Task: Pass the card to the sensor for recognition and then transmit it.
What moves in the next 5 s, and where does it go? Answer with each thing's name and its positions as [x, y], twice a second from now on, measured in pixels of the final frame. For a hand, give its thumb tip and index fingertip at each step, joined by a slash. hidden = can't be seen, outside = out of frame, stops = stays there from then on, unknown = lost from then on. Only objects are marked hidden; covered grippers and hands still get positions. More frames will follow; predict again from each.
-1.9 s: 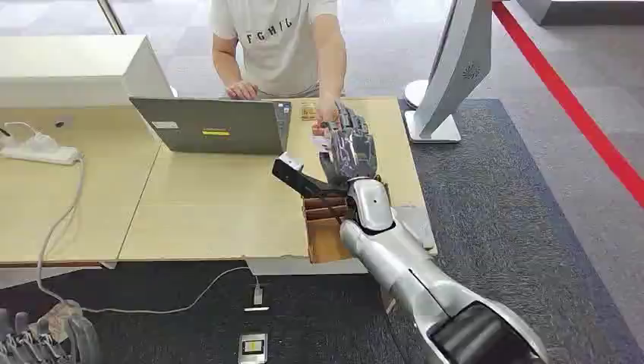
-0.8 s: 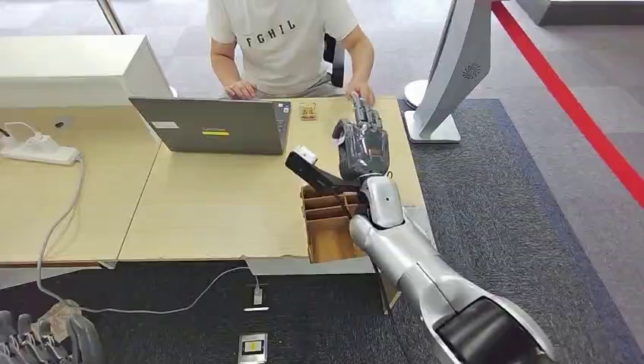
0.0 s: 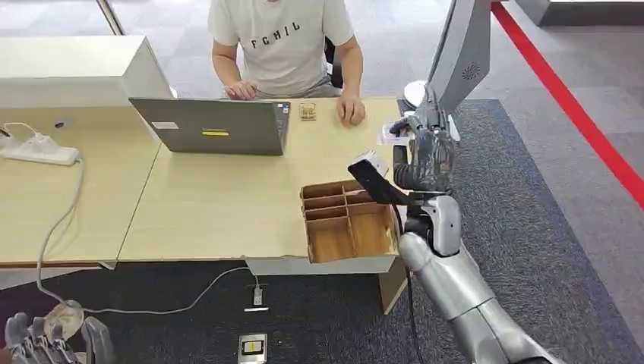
white card: [396, 135] [433, 160] [469, 185] [411, 216] [412, 231] [413, 239] [406, 241] [392, 190] [395, 135] [367, 106] [351, 111]
wooden desk organizer: [347, 219] [347, 219] [347, 219] [347, 219] [347, 219] [347, 219] [347, 219] [328, 206] stops
grey card reader: hidden hidden [413, 227] [413, 227] [413, 227] [413, 227] [413, 227] [427, 223] hidden [427, 223] [427, 223]
brown patterned card: [363, 192] [363, 192] [363, 192] [363, 192] [363, 192] [363, 192] [363, 192] [338, 175] [338, 175] [338, 175] hidden
right robot hand: [399, 142]/[390, 131] [436, 168]/[427, 157] [473, 194]/[463, 183] [421, 220]/[416, 206] [421, 240]/[415, 229] [422, 249]/[415, 240] [412, 250]/[404, 240] [393, 202]/[386, 189] [397, 145]/[389, 133] [370, 117]/[360, 106] [352, 122]/[346, 109]
left robot hand: [93, 321]/[58, 328] [71, 320]/[35, 325] [50, 319]/[12, 322] [8, 316]/[0, 332] outside outside outside outside outside outside outside
human hand on the right: [339, 111]/[345, 123] [324, 107]/[328, 120] [310, 103]/[312, 117] [311, 100]/[313, 115] [316, 100]/[317, 115] [315, 102]/[315, 115] [310, 99]/[315, 115] [311, 98]/[317, 114] [321, 104]/[327, 118] [331, 70]/[339, 105] [329, 86]/[338, 103]

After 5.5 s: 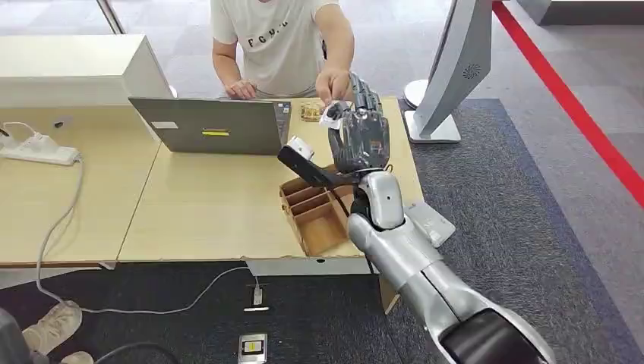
white card: [334, 116] [340, 70] [333, 108] stops
right robot hand: [333, 127]/[331, 112] [320, 146]/[333, 82] [334, 165]/[345, 104] [339, 175]/[348, 115] [329, 193]/[318, 139] [326, 208]/[310, 157] [340, 213]/[328, 164] [354, 208]/[345, 159] [365, 199]/[361, 154] [365, 189]/[367, 153] [358, 206]/[354, 155]
human hand on the right: [327, 102]/[337, 101] [341, 67]/[346, 78] [333, 97]/[341, 102] [330, 134]/[346, 145] [343, 159]/[356, 175] [363, 179]/[381, 194] [366, 162]/[377, 170] [357, 137]/[367, 147] [350, 118]/[359, 128] stops

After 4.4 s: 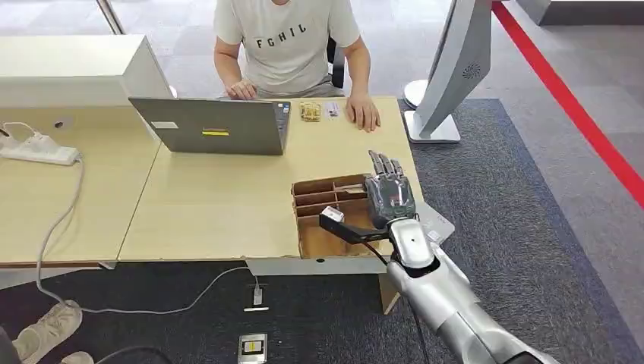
right robot hand: [366, 184]/[370, 152] [359, 208]/[354, 156] [352, 198]/[351, 154] [345, 187]/[347, 152] [341, 185]/[344, 146] [340, 185]/[341, 131] [345, 178]/[351, 121] [363, 188]/[376, 129] [386, 202]/[401, 139] [380, 212]/[393, 150] [342, 215]/[351, 158]

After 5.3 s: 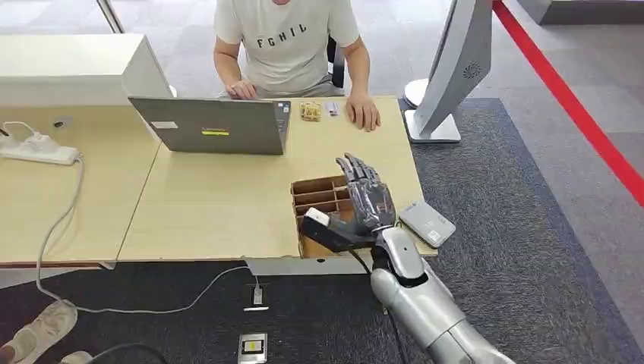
brown patterned card: [352, 187] hidden hidden [362, 178] [360, 179] [359, 179] hidden hidden hidden [364, 187] [364, 187]
right robot hand: [331, 215]/[338, 159] [323, 214]/[337, 160] [330, 213]/[343, 162] [354, 198]/[372, 147] [394, 189]/[411, 136] [385, 186]/[401, 133] [374, 188]/[385, 144] [376, 183]/[378, 161] [386, 185]/[400, 144] [399, 186]/[420, 130] [409, 193]/[428, 137]
human hand on the right: [350, 118]/[359, 129] [350, 118]/[359, 129] [350, 118]/[359, 129] [350, 118]/[359, 129] [347, 119]/[356, 131] [337, 160]/[346, 169] [336, 167]/[347, 178] [337, 150]/[345, 169] [341, 138]/[348, 154] [344, 131]/[350, 145] [344, 131]/[350, 145]

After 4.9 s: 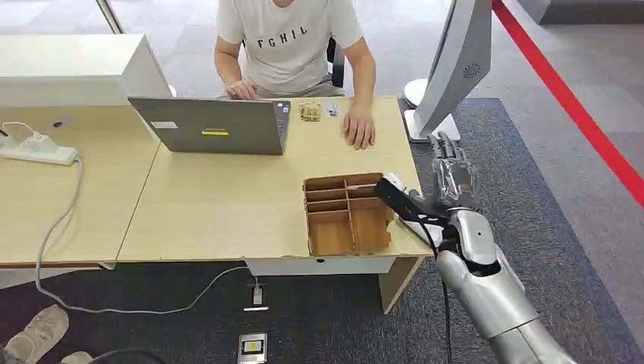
right robot hand: [412, 192]/[432, 137] [396, 196]/[415, 139] [383, 204]/[400, 148] [370, 211]/[386, 156] [357, 215]/[370, 164] [358, 205]/[360, 175] [369, 197]/[371, 180] [373, 208]/[386, 156] [383, 194]/[402, 140] [366, 197]/[383, 143] [348, 200]/[364, 146]

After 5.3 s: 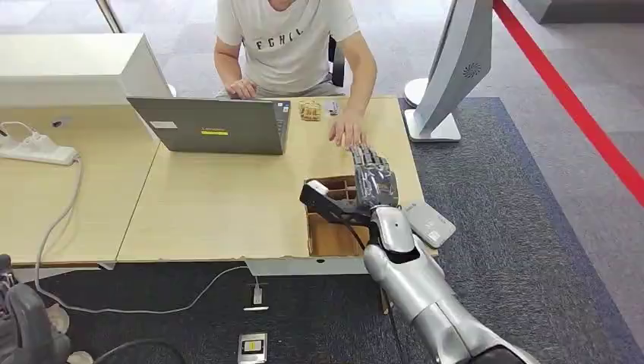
wooden desk organizer: [347, 214] [347, 214] [347, 214] [347, 214] [347, 214] [347, 214] [347, 214] [347, 214] [348, 216] [351, 222] [355, 229]
right robot hand: [338, 202]/[352, 148] [361, 204]/[379, 153] [401, 186]/[404, 162] [399, 196]/[407, 161] [396, 207]/[410, 160] [383, 213]/[401, 161] [365, 216]/[382, 163] [352, 215]/[367, 168] [360, 202]/[365, 182] [362, 199]/[364, 186] [364, 198]/[363, 187]
left robot hand: [20, 289]/[4, 258] [23, 296]/[5, 265] [20, 297]/[4, 268] [20, 292]/[6, 261] [19, 287]/[8, 253] [21, 285]/[11, 252] [25, 286]/[13, 254] [29, 287]/[15, 256] [31, 290]/[17, 259] [32, 292]/[17, 262] [33, 294]/[17, 265]
human hand on the right: [330, 138]/[338, 146] [339, 123]/[346, 134] [338, 125]/[346, 138] stops

